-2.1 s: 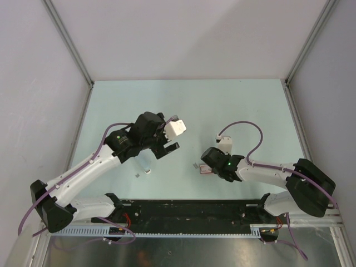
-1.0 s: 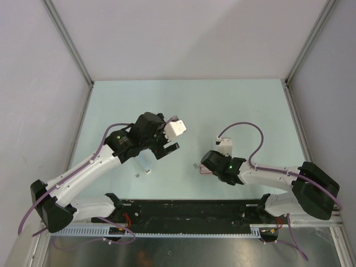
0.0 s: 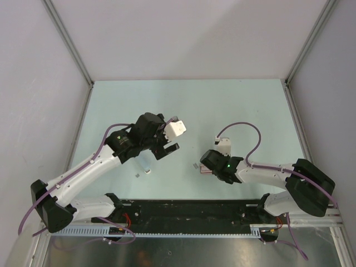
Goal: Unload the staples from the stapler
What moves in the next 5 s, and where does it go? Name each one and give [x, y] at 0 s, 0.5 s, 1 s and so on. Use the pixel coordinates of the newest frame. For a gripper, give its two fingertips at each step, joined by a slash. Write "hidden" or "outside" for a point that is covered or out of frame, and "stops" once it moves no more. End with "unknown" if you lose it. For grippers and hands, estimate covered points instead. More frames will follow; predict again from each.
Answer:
robot's left gripper: [157, 129]/[167, 148] [157, 129]/[167, 148] [157, 129]/[167, 148] [157, 129]/[167, 148] [157, 129]/[167, 148] [162, 133]/[170, 152] [190, 148]/[184, 166] [203, 157]/[195, 170] [201, 165]/[196, 173] [200, 165]/[196, 171] [199, 161]/[194, 170]
robot's right gripper: [217, 167]/[221, 167] [216, 164]/[222, 164] [220, 169]/[220, 169] [218, 172]/[218, 172] [219, 169]/[219, 169] [216, 162]/[219, 162] [224, 156]/[228, 157] [232, 151]/[236, 152] stops

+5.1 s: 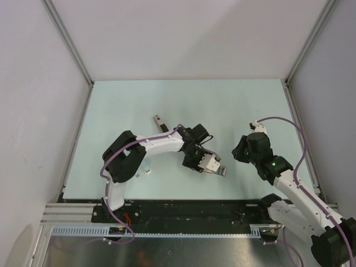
small grey staple strip: hidden hidden hidden hidden hidden hidden [206, 104] [208, 113] [210, 115] stops
robot's left gripper: [199, 160]/[194, 169] [199, 163]/[196, 168] [198, 166]/[197, 167] [194, 162]/[194, 163] [191, 159]/[191, 160] [208, 113]/[208, 114] [207, 102]/[206, 102] [210, 112]/[210, 112] [211, 113]/[210, 113] stops
robot's right gripper: [233, 151]/[235, 152] [233, 151]/[235, 152] [234, 151]/[236, 151] [233, 151]/[235, 151] [232, 150]/[234, 150] [220, 139]/[225, 138] [212, 117]/[215, 115] [209, 115]/[210, 111] [208, 115]/[208, 114] [209, 119]/[210, 118] [210, 120]/[211, 118]

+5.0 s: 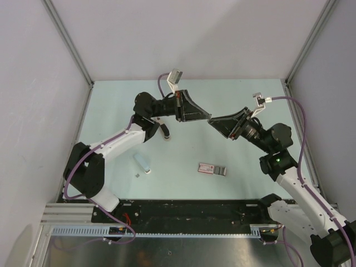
small grey staple strip: [210, 117] [210, 117] [210, 118] [213, 123] [216, 128] [219, 133] hidden hidden hidden hidden hidden
robot's left gripper: [210, 115]/[210, 116] [210, 115]/[209, 115] [210, 116]/[210, 116] [210, 116]/[210, 116] [203, 110]/[204, 114] [181, 114]/[190, 122] [168, 127]/[177, 137] [169, 131]/[177, 141] stops
robot's right gripper: [210, 120]/[211, 118] [210, 120]/[212, 118] [209, 119]/[210, 118] [208, 119]/[209, 118] [212, 125]/[213, 125] [221, 148]/[223, 148] [218, 166]/[220, 166] [220, 171]/[222, 171] stops

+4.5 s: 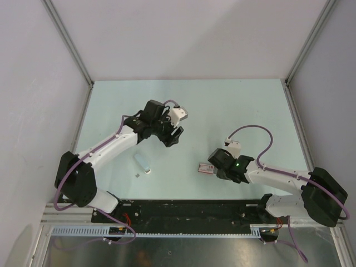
robot's left gripper: [171, 131]/[178, 142] [172, 132]/[179, 142] [172, 132]/[179, 142] [172, 133]/[179, 143] [183, 149]/[186, 156] [190, 159]/[191, 166] [193, 160]/[194, 167] stops
robot's right gripper: [221, 173]/[223, 173] [222, 172]/[224, 172] [221, 171]/[224, 172] [221, 168]/[224, 169] [233, 166]/[236, 167] [228, 170]/[229, 171] [227, 171]/[228, 172] [226, 173]/[227, 174] [225, 172]/[226, 173] [223, 172]/[223, 172] [219, 171]/[219, 171]

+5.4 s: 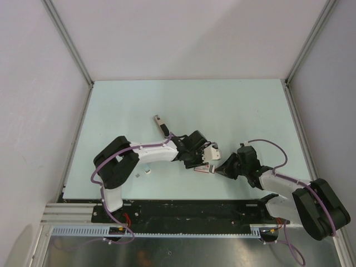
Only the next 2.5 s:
red and white staple box with sliding tray: [205, 168] [203, 167] [201, 166] [199, 166] stops
robot's left gripper: [195, 161]/[195, 167] [193, 160]/[194, 166] [193, 160]/[194, 166] [191, 161]/[192, 166] [189, 157]/[190, 167] [179, 132]/[187, 150]
robot's right gripper: [215, 170]/[216, 170] [213, 169]/[213, 169] [212, 168]/[213, 169] [207, 167]/[208, 167] [207, 166]/[209, 168] [208, 163]/[216, 167]

